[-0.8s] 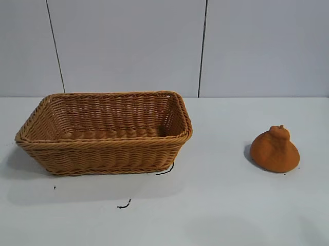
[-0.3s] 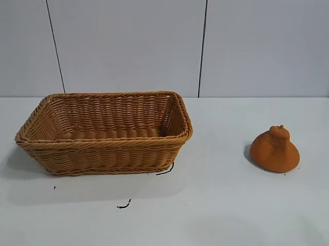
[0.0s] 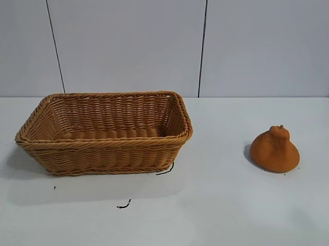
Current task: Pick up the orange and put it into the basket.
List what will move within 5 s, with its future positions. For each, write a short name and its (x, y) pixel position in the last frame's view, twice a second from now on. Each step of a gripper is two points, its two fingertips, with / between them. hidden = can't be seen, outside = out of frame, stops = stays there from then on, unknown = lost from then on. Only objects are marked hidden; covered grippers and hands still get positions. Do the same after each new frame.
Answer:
orange with knobby top: (275, 150) (275, 150) (275, 150) (275, 149) (273, 132) (262, 63) (183, 54) (127, 108) (119, 128) (119, 132) (119, 132)
black robot gripper: outside outside (275, 95)/(328, 100) (269, 129)/(309, 128) (262, 138)/(291, 131) (254, 69)/(278, 58) (176, 61)/(198, 49) (121, 114)/(140, 102) (111, 97)/(146, 90) (153, 69)/(198, 66) (239, 57)/(282, 56)

